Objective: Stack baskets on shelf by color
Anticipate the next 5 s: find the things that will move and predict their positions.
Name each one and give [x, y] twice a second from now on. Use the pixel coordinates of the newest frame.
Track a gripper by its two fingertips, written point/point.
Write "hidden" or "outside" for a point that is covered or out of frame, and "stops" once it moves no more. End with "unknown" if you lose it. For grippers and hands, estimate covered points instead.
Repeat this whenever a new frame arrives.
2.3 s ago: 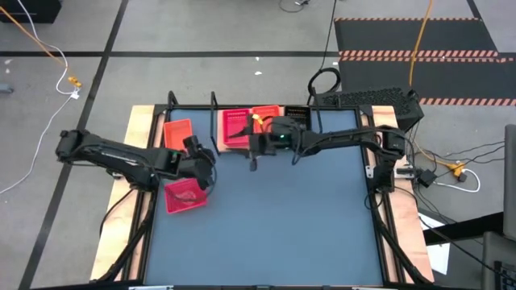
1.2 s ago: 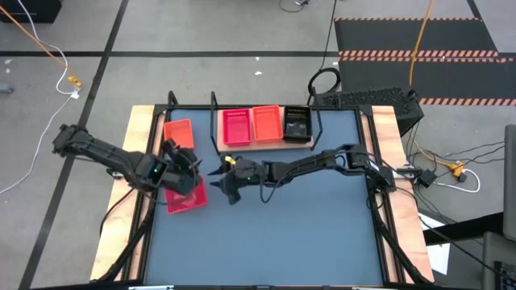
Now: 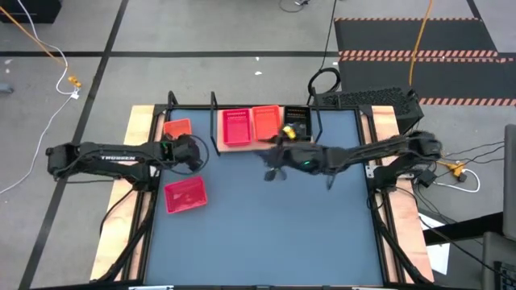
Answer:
orange plastic basket: [178, 135] [169, 141] [177, 164] [189, 192] [201, 219] [214, 224] [223, 225] [231, 223] [241, 196] [256, 147] [264, 110]
robot's left gripper: [186, 145]/[193, 151] [191, 149]/[191, 149] [195, 139]/[195, 139] [207, 172]/[206, 173] [181, 242]/[181, 242] [189, 244]/[188, 244] [200, 237]/[200, 237] [211, 224]/[209, 226] [219, 203]/[215, 208] [216, 145]/[219, 159] [208, 134]/[213, 148]
robot's right gripper: [251, 148]/[254, 139] [277, 133]/[283, 124] [276, 140]/[281, 131] [273, 173]/[273, 162] [266, 195]/[262, 181] [242, 211]/[237, 199] [244, 224]/[237, 215] [246, 225]/[246, 224] [256, 204]/[255, 204] [258, 170]/[258, 170] [263, 120]/[263, 120]

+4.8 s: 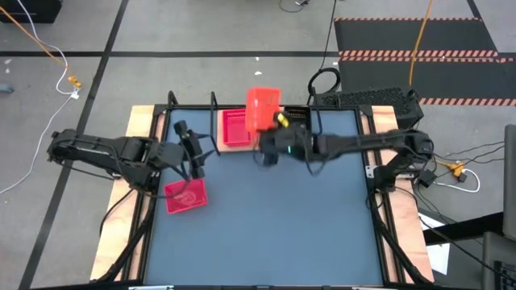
orange plastic basket: [263, 110] [266, 111] [268, 117] [267, 120] stops
robot's left gripper: [210, 136]/[214, 150] [208, 134]/[213, 148] [207, 135]/[212, 149] [207, 135]/[211, 149] [204, 136]/[209, 150] [204, 136]/[209, 150] [201, 136]/[206, 150] [193, 130]/[199, 143] stops
robot's right gripper: [258, 130]/[258, 130] [262, 127]/[262, 127] [264, 134]/[264, 134] [265, 136]/[265, 131] [279, 135]/[281, 129] [288, 142]/[289, 138] [268, 156]/[269, 151] [214, 184]/[212, 180] [208, 187]/[205, 186] [205, 185]/[202, 184] [207, 197]/[200, 195]

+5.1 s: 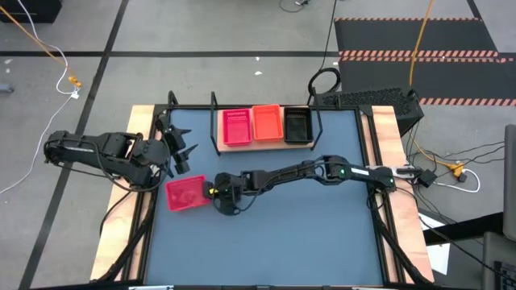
pink plastic basket: [188, 193] [208, 183] [224, 167] [228, 130] [236, 115] [238, 119] [237, 122] [236, 123] [235, 121] [232, 116] [234, 116]
robot's left gripper: [191, 131]/[197, 144] [190, 130]/[196, 143] [179, 118]/[188, 130] stops
robot's right gripper: [208, 196]/[202, 195] [213, 207]/[213, 207] [237, 189]/[237, 189] [227, 149]/[227, 149] [230, 134]/[230, 134] [235, 136]/[235, 136] [235, 136]/[236, 132] [228, 139]/[230, 130] [230, 144]/[231, 135] [232, 137]/[233, 135] [229, 128]/[229, 128]

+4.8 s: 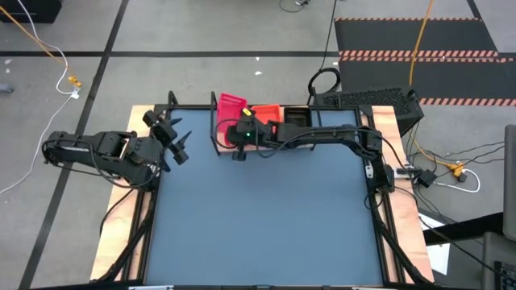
pink plastic basket: [231, 114] [240, 118] [240, 119] [239, 126] stops
robot's left gripper: [182, 119]/[191, 131] [182, 119]/[191, 131] [182, 119]/[191, 131] [182, 119]/[191, 131] [178, 120]/[187, 131] [205, 144]/[209, 158] [206, 151]/[207, 154] [200, 152]/[200, 152] [202, 158]/[202, 158] [203, 160]/[203, 161] [203, 163]/[203, 164]
robot's right gripper: [228, 131]/[228, 131] [236, 134]/[236, 133] [236, 135]/[236, 135] [235, 139]/[236, 133] [251, 143]/[252, 137] [296, 154]/[297, 149] [325, 163]/[325, 162] [322, 172]/[322, 171] stops

